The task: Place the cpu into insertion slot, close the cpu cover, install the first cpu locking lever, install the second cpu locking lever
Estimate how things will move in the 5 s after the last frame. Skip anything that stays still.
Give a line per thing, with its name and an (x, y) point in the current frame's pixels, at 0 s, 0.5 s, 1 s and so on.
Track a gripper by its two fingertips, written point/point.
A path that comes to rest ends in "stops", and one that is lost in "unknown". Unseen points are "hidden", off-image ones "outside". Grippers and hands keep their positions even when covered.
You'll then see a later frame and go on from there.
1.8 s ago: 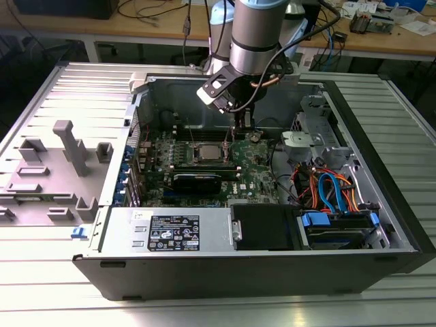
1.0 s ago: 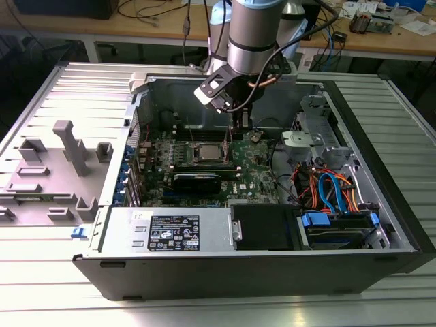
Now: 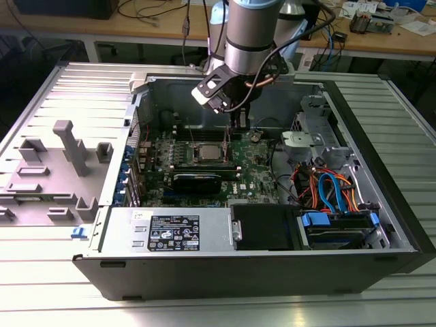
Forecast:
metal CPU socket cover: (225, 147) (212, 151) stops
gripper: (235, 138)/(235, 138) (234, 138)/(234, 138) (233, 138)/(233, 138) (230, 139)/(230, 139) (227, 139)/(227, 139) (220, 140)/(220, 139) (215, 140)/(215, 140) (211, 140)/(211, 140) stops

